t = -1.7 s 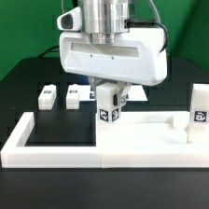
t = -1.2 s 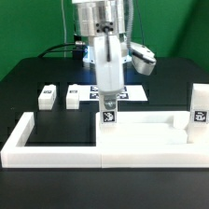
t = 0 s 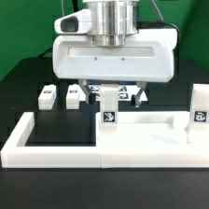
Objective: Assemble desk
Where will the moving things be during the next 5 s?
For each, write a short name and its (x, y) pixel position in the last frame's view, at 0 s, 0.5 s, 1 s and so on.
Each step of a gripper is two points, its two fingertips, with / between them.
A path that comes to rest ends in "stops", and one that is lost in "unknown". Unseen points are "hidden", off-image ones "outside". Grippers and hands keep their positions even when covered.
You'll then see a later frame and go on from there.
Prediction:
gripper: (95, 103)/(131, 105) (96, 102)/(126, 101) (103, 102)/(119, 103) (106, 101)/(114, 105) (108, 100)/(110, 105) (99, 98)/(123, 103) (92, 98)/(125, 100) (99, 101)/(131, 101) (101, 100)/(116, 103) (104, 99)/(107, 103) (106, 98)/(104, 103)

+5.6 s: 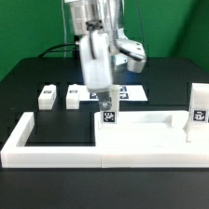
gripper: (108, 96)/(107, 107) (123, 78)/(130, 86) (128, 73)/(133, 80) (128, 73)/(133, 80) (142, 74)/(148, 83) (143, 78)/(149, 87) (138, 92)/(141, 103) (139, 105)/(144, 117) (138, 111)/(142, 121) (138, 112)/(142, 120) (140, 115)/(140, 116)

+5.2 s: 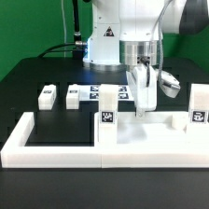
white desk leg: (108, 116) (112, 115) (116, 115) (135, 113) (172, 110) (178, 103) (170, 95) (170, 89) (161, 86) (162, 86) (164, 86)
white desk leg: (198, 115) (193, 109) (189, 103) (184, 96) (175, 87) (157, 81) (130, 78) (109, 79) (93, 81) (91, 85) (92, 86)
white desk top: (148, 134) (144, 131) (141, 128) (141, 125) (145, 121) (142, 118) (129, 116) (126, 115) (120, 115) (129, 119) (131, 121)
gripper: (140, 115)/(140, 116) (140, 115)/(140, 116) (123, 112)/(124, 113) (115, 111)/(116, 112) (114, 114)/(117, 115) (109, 116)/(111, 115) (98, 116)/(100, 116) (114, 120)/(115, 120) (115, 119)/(115, 119) (130, 124)/(130, 123) (136, 125)/(136, 125)

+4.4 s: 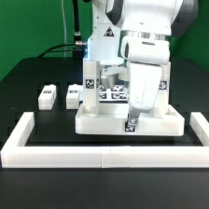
white desk leg: (162, 86) (162, 86) (169, 89) (176, 92) (184, 95) (184, 96) stops
white desk leg: (91, 85) (91, 86) (97, 89) (102, 92) (108, 95) (108, 96) stops
white desk top: (128, 119) (129, 120) (136, 124) (143, 127) (150, 131) (150, 132) (149, 134) stops
gripper: (131, 124)/(131, 123) (132, 125)/(132, 124) (156, 136)/(156, 135) (158, 138)/(157, 137) (158, 143)/(157, 142) (158, 149)/(154, 138) (158, 150)/(152, 137) (150, 118)/(147, 108) (134, 90)/(143, 85) (102, 76)/(126, 75) (57, 69)/(92, 70)

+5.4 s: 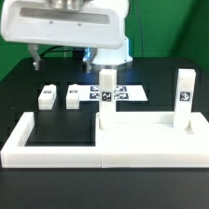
gripper: (48, 69)/(85, 71) (32, 74)/(63, 76) (36, 81)/(65, 82) (44, 81)/(71, 82) (48, 85)/(75, 86) (49, 87)/(75, 88) (50, 89)/(76, 90) (51, 89)/(77, 91) (51, 91)/(77, 93) (52, 90)/(78, 92) (57, 88)/(82, 89)

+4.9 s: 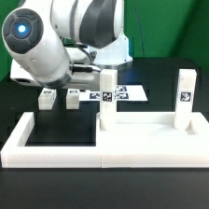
white desk leg: (73, 97) (73, 97) (73, 97) (73, 97) (73, 97) (71, 91) (82, 67) (101, 55) (118, 50) (136, 27) (151, 37)
gripper: (56, 88)/(81, 89) (60, 90)/(85, 91) (61, 95)/(86, 96) (65, 95)/(80, 96) (67, 95)/(78, 96) (67, 95)/(78, 95) (71, 66)/(83, 65) (94, 55)/(106, 55) (117, 37)/(131, 37) (125, 14)/(140, 14) (154, 27)/(171, 26)

